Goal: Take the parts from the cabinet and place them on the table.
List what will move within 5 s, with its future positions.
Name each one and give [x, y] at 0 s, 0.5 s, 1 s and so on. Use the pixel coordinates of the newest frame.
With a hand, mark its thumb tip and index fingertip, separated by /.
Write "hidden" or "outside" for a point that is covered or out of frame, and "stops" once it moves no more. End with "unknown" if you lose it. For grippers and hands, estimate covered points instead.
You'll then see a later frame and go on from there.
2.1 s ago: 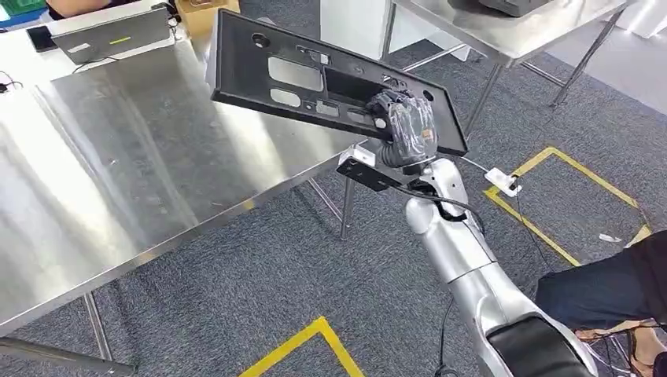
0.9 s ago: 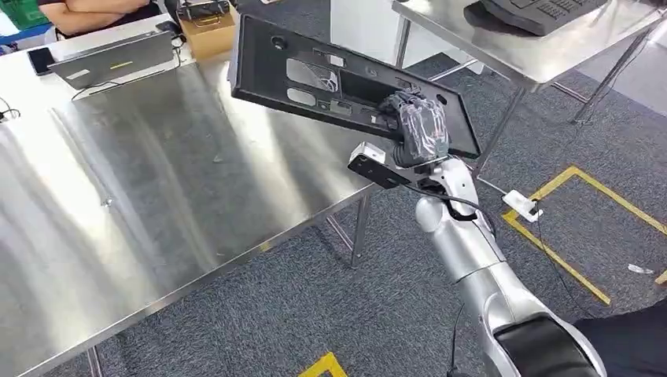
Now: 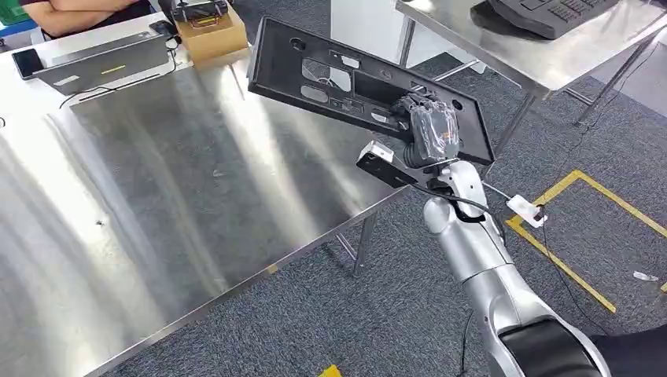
black plastic license plate holder: [370, 91] [372, 91] [373, 92] [372, 94] [375, 103] [372, 116] [352, 145] [331, 171] [318, 183] [310, 191] [310, 191]
five-fingered robot hand: [404, 132]/[394, 107] [405, 132]/[395, 107] [404, 131]/[394, 105] [404, 133]/[392, 107] [403, 138]/[393, 113] [392, 145]/[385, 123] [358, 168]/[356, 146] [331, 196]/[328, 170] [314, 209]/[310, 168] [294, 209]/[294, 153] [274, 176]/[285, 116]

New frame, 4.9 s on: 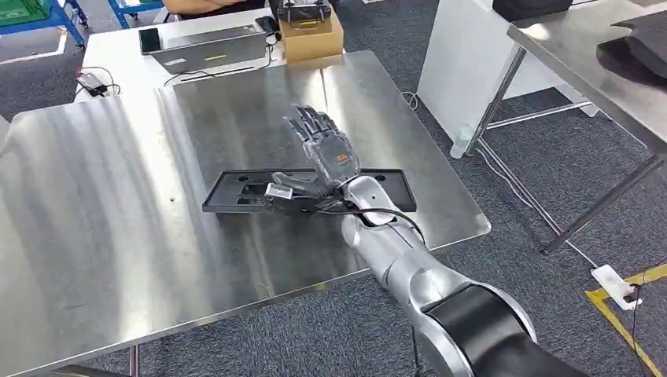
black plastic license plate holder: [310, 191] [310, 191] [312, 191] [315, 191] [311, 175] [307, 160] [291, 140] [312, 119] [302, 99] [310, 80] [318, 61]
five-fingered robot hand: [274, 177]/[285, 118] [275, 170]/[288, 110] [325, 203]/[344, 137] [375, 236]/[401, 164] [395, 252]/[421, 174] [416, 268]/[441, 184] [422, 269]/[446, 184] [426, 274]/[446, 190] [439, 272]/[460, 191] [446, 281]/[469, 198] [454, 291]/[478, 206]

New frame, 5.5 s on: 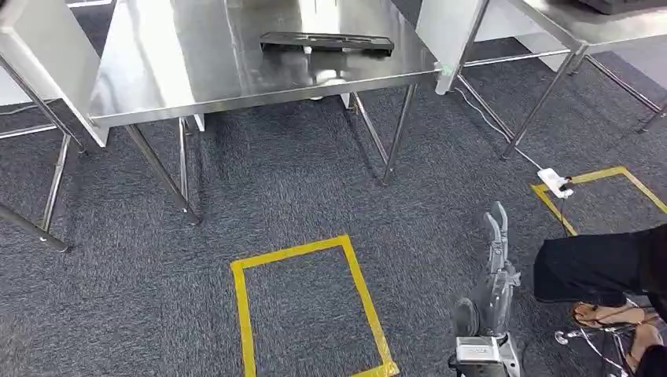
black plastic license plate holder: [326, 43] [326, 35] [326, 28] [313, 16] [317, 6] [318, 8] [261, 4] [188, 8] [103, 28] [36, 47] hidden
five-fingered robot hand: [462, 300]/[487, 213] [465, 303]/[489, 216] [468, 305]/[491, 218] [471, 302]/[492, 215] [466, 302]/[486, 215] [473, 293]/[488, 206] [476, 291]/[489, 206] [474, 287]/[486, 204] [476, 281]/[487, 201] [474, 282]/[485, 206] outside
human hand on the left: outside outside outside [660, 21]/[650, 29] [659, 18]/[648, 26] [658, 11]/[647, 22] [575, 2]/[565, 5] [490, 1]/[480, 2] outside [295, 3]/[286, 9] [258, 39]/[250, 45]
human hand on the right: outside outside outside outside outside outside [659, 256]/[665, 267] [588, 216]/[593, 229] [520, 175]/[527, 187] [463, 150]/[470, 162] [404, 136]/[411, 146]

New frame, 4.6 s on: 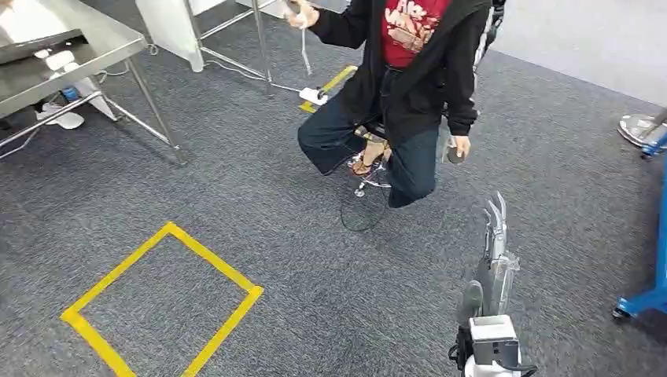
human hand on the left: [295, 3]/[286, 9] [249, 48]/[241, 54] [203, 93]/[196, 98] [148, 127]/[141, 134] [86, 155]/[80, 164] [48, 176]/[43, 185] outside outside outside outside outside
human hand on the right: [452, 146]/[459, 157] [392, 134]/[399, 144] [332, 122]/[340, 130] [277, 119]/[287, 126] [227, 121]/[238, 127] [168, 135]/[181, 140] [105, 162]/[120, 165] [50, 194]/[66, 194] outside outside outside

